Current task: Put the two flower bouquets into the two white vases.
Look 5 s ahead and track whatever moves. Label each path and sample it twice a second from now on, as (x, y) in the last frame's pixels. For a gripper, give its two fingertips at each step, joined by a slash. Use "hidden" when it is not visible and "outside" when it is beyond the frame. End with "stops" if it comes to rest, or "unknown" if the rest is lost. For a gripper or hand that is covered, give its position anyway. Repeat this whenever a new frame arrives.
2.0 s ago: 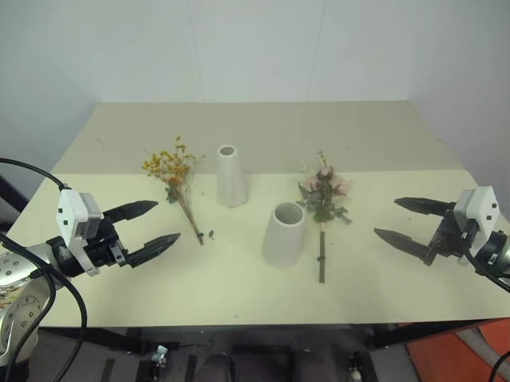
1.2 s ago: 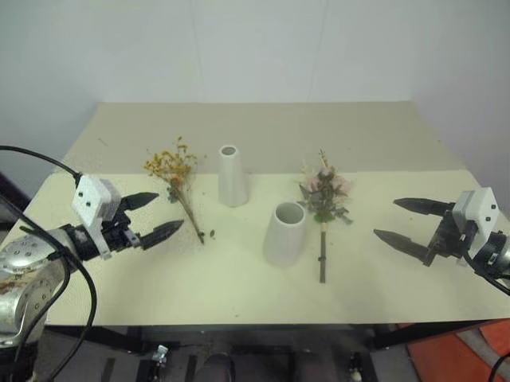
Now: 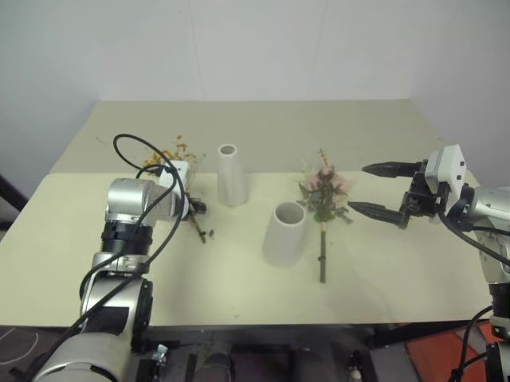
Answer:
yellow flower bouquet: (177, 181) (195, 174) (197, 109) (205, 41) (226, 38) (234, 46) (234, 58) (234, 85) (222, 102) (215, 104) (214, 102)
left gripper: (194, 205)/(206, 209) (186, 202)/(190, 205) (192, 142)/(196, 144) (208, 77)/(212, 80) (226, 87)/(230, 89) (233, 97)/(236, 100) (231, 113)/(235, 115) (218, 122)/(236, 131) (204, 160)/(223, 181) (222, 181)/(232, 212) (231, 181)/(234, 216)
right gripper: (362, 169)/(347, 203) (361, 170)/(347, 204) (359, 169)/(343, 203) (357, 167)/(339, 200) (362, 171)/(342, 203) (362, 170)/(341, 202) (362, 170)/(341, 202) (362, 170)/(341, 202) (367, 168)/(344, 197) (361, 192)/(340, 205) (322, 212)/(316, 219)

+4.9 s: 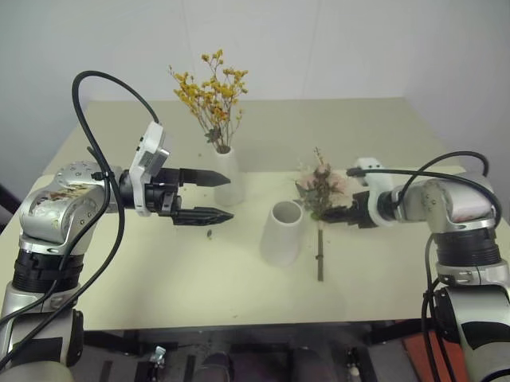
yellow flower bouquet: (214, 103) (211, 101) (210, 101) (204, 101) stops
pink rose bouquet: (324, 203) (319, 201) (324, 171) (371, 74) (356, 45) (319, 62) (300, 84) (289, 110) (267, 139) (265, 142) (262, 144)
left gripper: (231, 181)/(234, 216) (232, 181)/(235, 216) (232, 179)/(234, 214) (225, 180)/(225, 216) (213, 183)/(211, 222) (204, 180)/(201, 221) (199, 177)/(197, 217) (198, 176)/(197, 216) (198, 175)/(197, 215) (186, 175)/(188, 215) (175, 176)/(179, 214)
right gripper: (325, 210)/(319, 217) (312, 220)/(306, 227) (325, 197)/(323, 200) (352, 98)/(348, 101) (326, 95)/(322, 98) (295, 127)/(291, 131) (282, 154)/(278, 158) (280, 171)/(275, 176) (284, 173)/(265, 200) (317, 178)/(302, 206) (351, 183)/(338, 212)

